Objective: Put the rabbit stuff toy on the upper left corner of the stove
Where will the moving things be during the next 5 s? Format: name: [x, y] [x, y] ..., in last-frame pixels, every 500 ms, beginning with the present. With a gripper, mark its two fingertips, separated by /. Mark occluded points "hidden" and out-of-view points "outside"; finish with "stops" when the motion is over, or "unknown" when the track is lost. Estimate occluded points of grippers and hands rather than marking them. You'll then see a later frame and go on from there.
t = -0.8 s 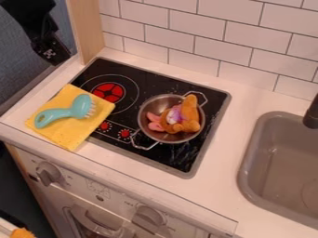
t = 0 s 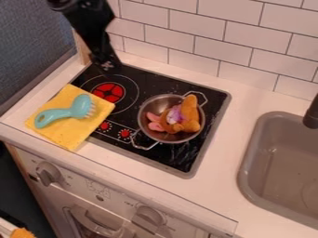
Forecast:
orange plush rabbit: [177, 117] [177, 117] [177, 117] [178, 117] [180, 114] [182, 111] [170, 79] [127, 46] [95, 43] [88, 50] [102, 65]
black robot gripper: [110, 75]/[119, 65] [134, 95]/[142, 83] [159, 116]/[165, 101] [178, 132]/[183, 115] [181, 129]/[185, 114] [184, 125]/[187, 114] [172, 96]/[176, 87] [129, 64]/[134, 55] [98, 58]/[103, 49] [92, 63]/[96, 54] [105, 78]/[109, 68]

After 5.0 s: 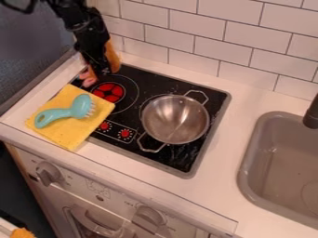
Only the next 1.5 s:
orange plush rabbit: [102, 65] [102, 69] stops
black robot gripper: [105, 78]/[109, 68] [105, 79]/[110, 69] [105, 69]/[110, 60] [105, 59]/[110, 51]

